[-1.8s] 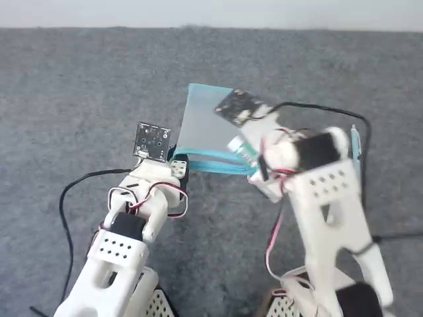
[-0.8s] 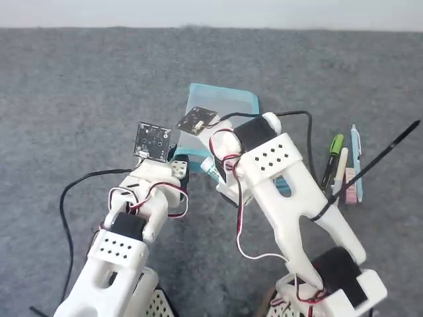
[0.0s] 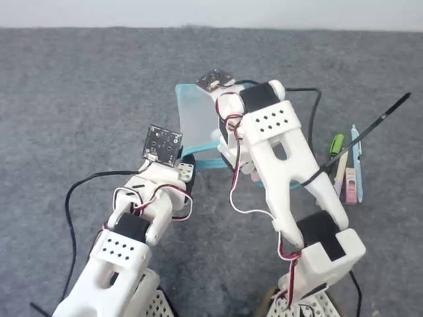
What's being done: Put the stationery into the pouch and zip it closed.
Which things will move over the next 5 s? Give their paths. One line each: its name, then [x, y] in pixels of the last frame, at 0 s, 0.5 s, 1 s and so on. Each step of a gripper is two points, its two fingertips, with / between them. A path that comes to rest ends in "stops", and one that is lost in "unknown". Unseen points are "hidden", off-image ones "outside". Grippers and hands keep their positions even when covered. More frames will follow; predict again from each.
green and white glue stick: [224, 145] [208, 129] [208, 106] stops
light blue pen: [357, 164] [357, 164] hidden [357, 164] [357, 164] [358, 164] [359, 164] [356, 160] [347, 146] [319, 153] [277, 173]
right gripper: [221, 151]/[231, 143] [220, 145]/[238, 132] [255, 132]/[275, 122] [329, 162]/[349, 160] [350, 174]/[367, 176] [354, 181]/[370, 183] [357, 181]/[367, 183] [356, 179]/[364, 179] [353, 172]/[362, 170] [332, 181]/[340, 177] [299, 200]/[306, 194]

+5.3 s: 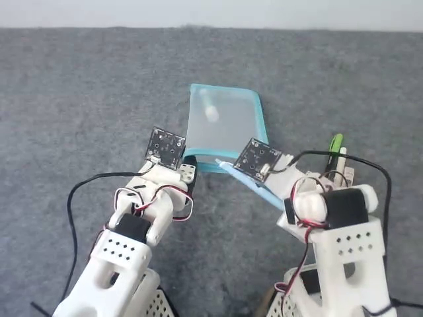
blue mesh zipper pouch: [227, 129] [227, 129] [226, 129] [225, 128] [223, 129] [215, 131] [214, 131] [223, 132] [227, 132] [226, 135] [224, 138]
green and white glue stick: [209, 106] [209, 106] [209, 106] [209, 106] hidden [204, 105] hidden [216, 106] [222, 102] [228, 101] [233, 105]
light blue pen: [252, 186] [254, 176] [248, 163] [236, 147] hidden [219, 156] hidden [226, 147] [223, 136] [219, 132] [221, 135]
left gripper: [185, 154]/[190, 157] [185, 154]/[190, 157] [185, 154]/[190, 157] [185, 154]/[190, 157] [182, 153]/[186, 156] [169, 150]/[173, 153] [169, 150]/[173, 153] [181, 153]/[186, 156] [187, 157]/[191, 159] [181, 157]/[185, 160] [175, 156]/[179, 159]
right gripper: [279, 211]/[285, 204] [273, 196]/[279, 189] [258, 176]/[264, 169] [230, 157]/[238, 149] [215, 163]/[228, 153] [244, 156]/[258, 148] [204, 168]/[217, 158] [235, 150]/[248, 142] [272, 155]/[286, 150] [298, 164]/[314, 161] [315, 169]/[331, 168]

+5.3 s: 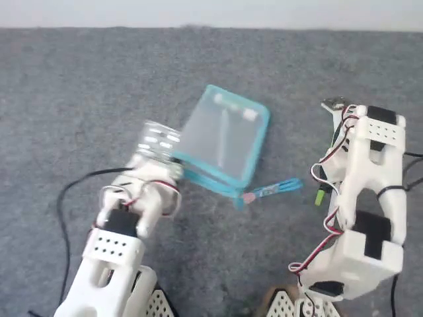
blue mesh zipper pouch: [223, 140] [220, 139] [219, 139] [219, 139] [220, 138] [218, 135] [217, 135] [224, 135] [220, 135] [227, 133] [226, 129]
green and white glue stick: [236, 107] [233, 107] [232, 107] [232, 107] [232, 106] [231, 104] [231, 104] [234, 102] [232, 103] [231, 101] [216, 96]
light blue pen: [223, 137] [223, 137] [223, 137] [223, 137] [224, 136] [223, 133] [223, 133] hidden [224, 133] [227, 131] [225, 126]
pink eraser: hidden hidden hidden hidden hidden [289, 151] [243, 174] hidden hidden hidden hidden
left gripper: [171, 156]/[176, 158] [170, 155]/[174, 157] [169, 154]/[174, 157] [169, 154]/[174, 157] [170, 154]/[174, 157] [167, 150]/[171, 153] [166, 149]/[171, 153] [180, 153]/[185, 156] [173, 151]/[177, 154] [185, 154]/[189, 157] [196, 156]/[201, 159]
right gripper: [325, 172]/[342, 172] [335, 183]/[352, 183] [339, 186]/[356, 187] [341, 187]/[357, 188] [342, 185]/[354, 187] [297, 166]/[308, 161] [239, 182]/[249, 173] [222, 182]/[231, 173] [212, 193]/[222, 183] [214, 189]/[223, 180] [228, 163]/[238, 156]

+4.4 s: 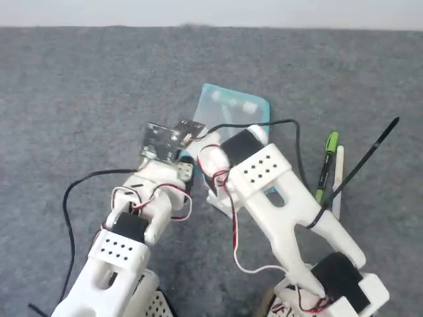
blue mesh zipper pouch: [227, 134] [226, 129] [223, 128] [229, 131] [236, 133] [238, 134] [237, 133] [232, 132] [237, 134] stops
green and white glue stick: [235, 102] [217, 96] [209, 94] [219, 97] [229, 99] [233, 100] [232, 99] [222, 97] [228, 99] stops
light blue pen: [227, 133] [225, 126] [221, 124] [228, 126] [235, 128] [237, 129] [236, 129] stops
pink eraser: hidden hidden hidden hidden [272, 230] [272, 230] [271, 230] [295, 210] [361, 172] hidden hidden
left gripper: [182, 154]/[186, 157] [196, 156]/[200, 158] [198, 158]/[202, 161] [198, 160]/[203, 162] [199, 161]/[204, 163] [200, 161]/[204, 164] [199, 161]/[204, 163] [198, 159]/[203, 162] [200, 162]/[205, 165] stops
right gripper: [210, 195]/[219, 186] [229, 164]/[239, 157] [225, 160]/[237, 153] [240, 180]/[253, 171] [255, 200]/[269, 190] [262, 219]/[275, 208] [263, 234]/[272, 223] [289, 213]/[298, 206] [356, 175]/[368, 176] [361, 178]/[374, 181] [363, 183]/[375, 185]

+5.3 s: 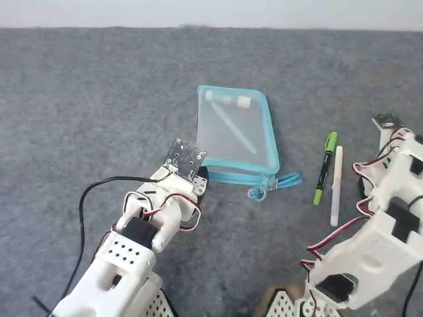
blue mesh zipper pouch: [237, 134] [237, 134] [237, 134] [231, 133] [227, 133] [225, 130] [217, 125] [218, 126] [225, 129] stops
green and white glue stick: [228, 99] [228, 99] [228, 99] [228, 98] [227, 98] [217, 96] [199, 93] [200, 93] [211, 93] stops
light blue pen: [233, 127] [233, 127] [233, 127] [230, 127] [227, 126] [222, 121] [212, 114] [213, 113] [222, 115] stops
pink eraser: hidden hidden [345, 162] [277, 174] [239, 182] hidden hidden hidden [222, 127] stops
left gripper: [200, 164]/[205, 166] [200, 164]/[205, 166] [200, 164]/[205, 166] [191, 159]/[196, 161] [185, 155]/[190, 158] [192, 156]/[197, 159] [197, 157]/[202, 159] stops
right gripper: [363, 186]/[375, 188] [363, 181]/[375, 180] [343, 173]/[354, 168] [280, 188]/[289, 179] [240, 192]/[248, 182] [223, 164]/[233, 156] [213, 144]/[225, 136] [245, 141]/[261, 134] [306, 152]/[323, 149] [331, 179]/[347, 180] [332, 185]/[346, 186]

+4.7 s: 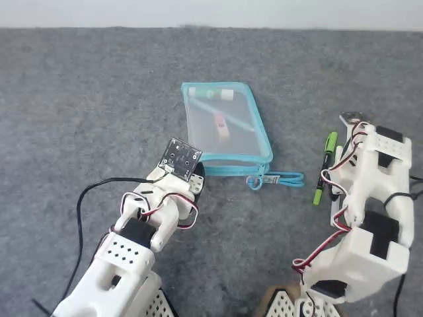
blue mesh zipper pouch: [225, 129] [225, 129] [225, 129] [224, 129] [222, 128] [219, 128] [217, 128] stops
pink eraser: [222, 127] [222, 127] [222, 127] [221, 127] [218, 126] [216, 126] [214, 126] stops
cream and lilac pen: [337, 186] [337, 186] [338, 186] [335, 183] [325, 178] [314, 172] [294, 169] [258, 170] [238, 176] [240, 186] [235, 177]
green and black marker: [325, 168] [325, 168] [324, 168] [322, 168] [318, 167] [313, 166] stops
left gripper: [196, 160]/[200, 162] [196, 160]/[200, 162] [196, 160]/[200, 162] [194, 159]/[198, 162] [188, 158]/[193, 161] [183, 157]/[188, 159] [179, 156]/[183, 158] [176, 155]/[181, 158] stops
right gripper: [332, 184]/[347, 186] [332, 185]/[345, 186] [333, 194]/[344, 195] [331, 200]/[341, 199] [325, 199]/[334, 197] [319, 199]/[328, 195] [303, 197]/[312, 192] [272, 194]/[279, 187] [260, 203]/[266, 195] [257, 208]/[264, 200] [244, 191]/[251, 184]

